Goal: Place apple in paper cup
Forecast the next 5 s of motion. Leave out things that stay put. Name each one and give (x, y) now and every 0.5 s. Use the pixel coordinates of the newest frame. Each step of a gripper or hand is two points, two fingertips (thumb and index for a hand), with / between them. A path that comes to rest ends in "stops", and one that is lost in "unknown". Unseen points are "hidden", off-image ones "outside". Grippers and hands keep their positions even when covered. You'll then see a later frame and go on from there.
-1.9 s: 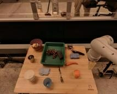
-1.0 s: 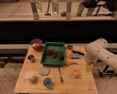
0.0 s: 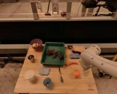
robot's right gripper: (86, 74)/(79, 61) (84, 75)/(76, 63) (82, 75)/(74, 63) (81, 75)/(72, 64) (80, 75)/(71, 64) (79, 74)/(70, 64) (79, 73)/(69, 64) (79, 73)/(68, 65) (78, 73)/(67, 65) stops

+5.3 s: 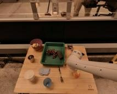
orange-red apple: (76, 74) (76, 74) (76, 74) (74, 73) (72, 72) (70, 72) (70, 71) (67, 71) (65, 70) (63, 69) (61, 69)
human hand: outside outside (64, 6)/(62, 8) (61, 9)/(59, 11) (59, 12)/(57, 14) (56, 15)/(54, 17) (52, 15)/(48, 16) outside outside outside outside
robot's right gripper: (79, 72)/(67, 65) (79, 72)/(69, 64) (79, 74)/(71, 65) (80, 75)/(72, 66) (80, 76)/(72, 66) (78, 77)/(71, 67) (76, 77)/(70, 66) (74, 77)/(68, 66) (73, 76)/(67, 66) (71, 74)/(68, 68) (70, 73)/(67, 67)

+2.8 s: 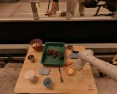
orange-red apple: (71, 72) (68, 71) (66, 70) (64, 70) (62, 69) (60, 68) (57, 68) (55, 67) (53, 67) (51, 66) (48, 65)
robot's right gripper: (77, 77)/(70, 66) (75, 77)/(68, 66) (74, 77)/(67, 66) (71, 74)/(68, 68) (71, 75)/(67, 68) (68, 67)/(67, 66) (65, 65)/(64, 64) (60, 63)/(60, 62) (55, 62)/(54, 62) (52, 63)/(51, 63) (48, 65)/(48, 64)

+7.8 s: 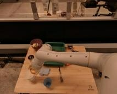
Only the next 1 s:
orange-red apple: (33, 71) (31, 71) (30, 72)
robot's right gripper: (32, 70)/(31, 69) (31, 71)/(30, 70) (29, 72)/(29, 71)

